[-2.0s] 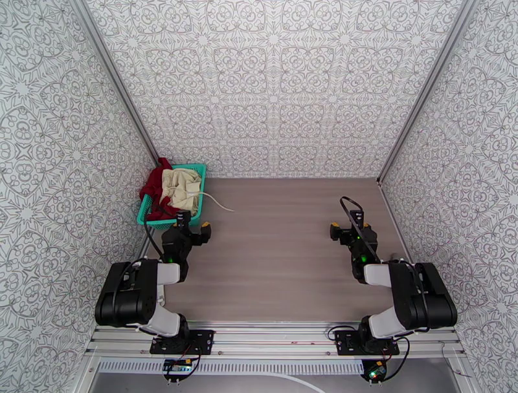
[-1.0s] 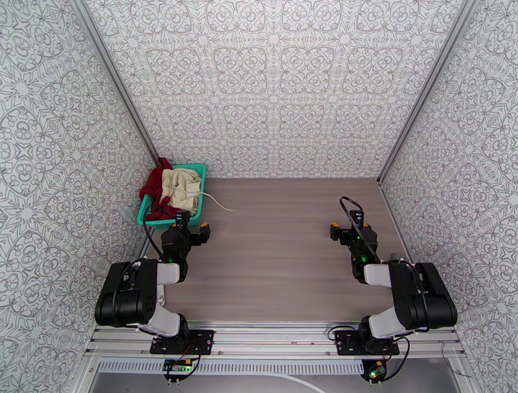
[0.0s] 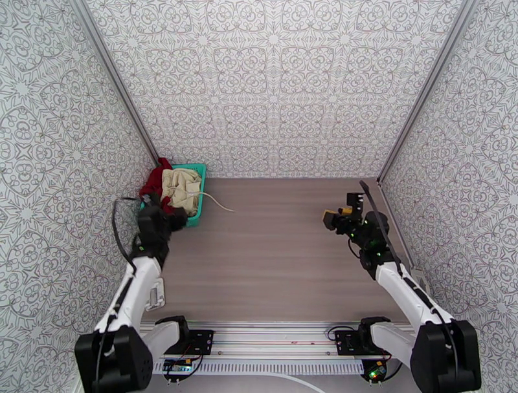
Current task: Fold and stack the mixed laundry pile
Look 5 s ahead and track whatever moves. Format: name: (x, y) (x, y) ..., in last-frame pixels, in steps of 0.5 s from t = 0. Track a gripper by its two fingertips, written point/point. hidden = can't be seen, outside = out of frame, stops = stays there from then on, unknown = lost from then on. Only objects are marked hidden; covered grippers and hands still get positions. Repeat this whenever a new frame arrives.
dark red t-shirt: (160, 192) (160, 192) (159, 187) (159, 183) (158, 178) (198, 154) (281, 249) (281, 251) (281, 251) (282, 251) (281, 246)
left gripper: (154, 207)/(184, 208) (155, 189)/(171, 192) (154, 175)/(166, 177) (153, 159)/(160, 161) (151, 144)/(155, 146) (187, 82)/(192, 85) (281, 176)/(283, 180) (253, 215)/(257, 224) (251, 234)/(254, 241) (248, 254)/(251, 259) (237, 259)/(239, 263)
right gripper: (325, 212)/(342, 209) (316, 213)/(320, 207) (314, 212)/(318, 205) (312, 210)/(315, 203) (310, 208)/(313, 201) (314, 207)/(317, 201) (324, 215)/(328, 208) (306, 234)/(310, 224) (296, 227)/(300, 220) (285, 219)/(289, 215) (289, 207)/(293, 205)

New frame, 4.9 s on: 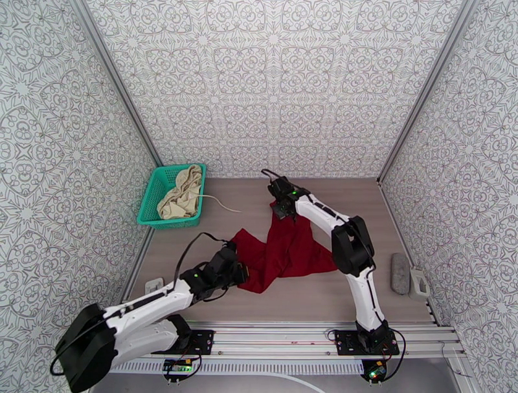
dark red t-shirt: (282, 251) (277, 223) (279, 208) (285, 203) (284, 175) (290, 209) (292, 220) (292, 222) (295, 230) (299, 236) (299, 236)
left gripper: (246, 270)/(248, 274) (200, 213)/(203, 218) (184, 165)/(187, 169) (202, 150)/(204, 155) (203, 170)/(205, 175) (216, 224)/(220, 232) (248, 232)/(250, 242) (253, 235)/(253, 240) (247, 231)/(248, 236) (251, 220)/(252, 229) (261, 209)/(261, 213)
right gripper: (277, 213)/(280, 211) (339, 185)/(343, 182) (364, 155)/(368, 151) (348, 144)/(352, 138) (351, 172)/(355, 166) (346, 228)/(351, 221) (337, 243)/(341, 234) (340, 254)/(343, 250) (351, 260)/(354, 255) (348, 247)/(351, 238) (329, 218)/(331, 213)

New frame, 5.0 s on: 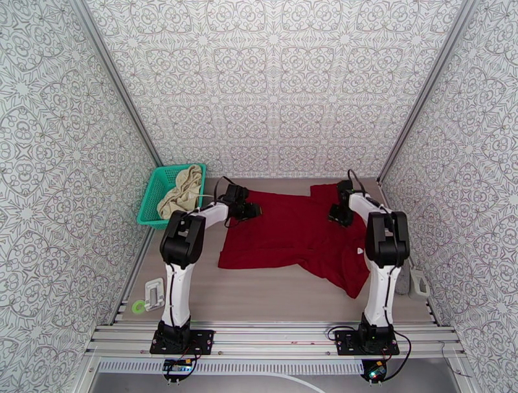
dark red t-shirt: (299, 236) (296, 225) (293, 216) (293, 216) (292, 212) (294, 226) (294, 229) (294, 229) (293, 221) stops
left gripper: (261, 209)/(261, 213) (250, 201)/(252, 208) (236, 199)/(239, 208) (231, 235)/(235, 243) (227, 224)/(229, 228) (222, 235)/(224, 239) (224, 236)/(227, 245) (246, 217)/(247, 222) (248, 201)/(248, 205) (234, 200)/(236, 207) (229, 222)/(231, 229)
right gripper: (329, 218)/(331, 213) (327, 209)/(330, 203) (331, 208)/(336, 199) (339, 249)/(343, 243) (347, 230)/(350, 226) (350, 260)/(353, 256) (349, 254)/(355, 245) (340, 232)/(343, 227) (333, 208)/(336, 204) (347, 218)/(352, 210) (350, 238)/(355, 232)

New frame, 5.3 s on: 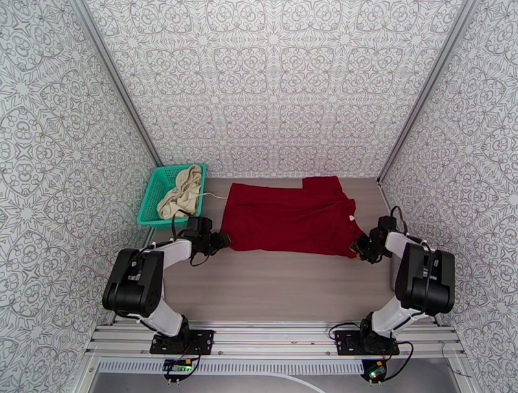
left gripper: (227, 236)/(230, 242) (220, 214)/(223, 218) (213, 230)/(217, 238) (224, 231)/(228, 240) (242, 221)/(243, 230) (246, 222)/(247, 230) (245, 225)/(245, 230) (242, 226)/(243, 231) (236, 226)/(237, 232) (228, 235)/(230, 240) (221, 243)/(223, 248)
right gripper: (350, 248)/(354, 244) (359, 226)/(363, 222) (357, 246)/(362, 239) (352, 249)/(357, 241) (347, 240)/(351, 232) (348, 241)/(351, 234) (350, 239)/(352, 235) (350, 249)/(353, 243) (354, 258)/(359, 250) (352, 252)/(356, 246) (351, 246)/(354, 242)

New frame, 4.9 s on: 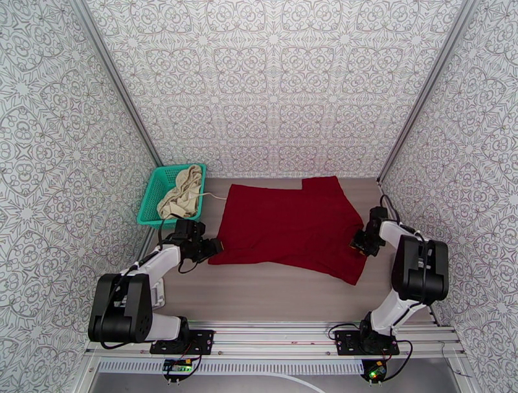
dark red t-shirt: (291, 227) (292, 228) (292, 230) (292, 230) (292, 225) (291, 221) (289, 213) (283, 188) (277, 168) (277, 178) (283, 236)
left gripper: (221, 243)/(223, 248) (221, 243)/(224, 248) (222, 243)/(224, 248) (221, 241)/(223, 246) (218, 235)/(220, 240) (214, 229)/(216, 233) (209, 213)/(212, 217) (198, 160)/(201, 164) (189, 126)/(192, 130) (188, 179)/(192, 184) (204, 242)/(209, 250)
right gripper: (350, 246)/(354, 242) (351, 246)/(355, 241) (352, 245)/(355, 241) (353, 245)/(357, 240) (355, 244)/(359, 240) (358, 243)/(361, 239) (361, 233)/(364, 228) (367, 182)/(370, 178) (371, 147)/(375, 142) (367, 185)/(372, 180) (354, 249)/(360, 241)

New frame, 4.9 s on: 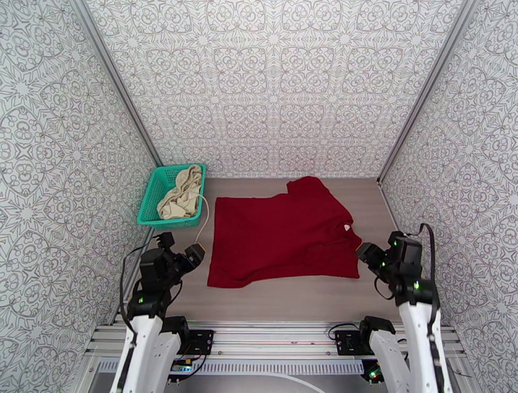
left gripper: (198, 243)/(205, 251) (226, 235)/(228, 244) (235, 210)/(236, 215) (233, 218)/(234, 223) (230, 226)/(231, 232) (228, 233)/(229, 240) (228, 233)/(229, 241) (225, 236)/(226, 244) (219, 242)/(220, 250) (214, 248)/(214, 256) (218, 247)/(218, 254)
right gripper: (355, 251)/(362, 243) (347, 241)/(353, 232) (328, 214)/(330, 210) (331, 223)/(334, 214) (335, 232)/(339, 219) (339, 241)/(343, 223) (341, 240)/(344, 223) (342, 241)/(344, 226) (343, 242)/(345, 233) (343, 243)/(346, 239) (343, 244)/(346, 241)

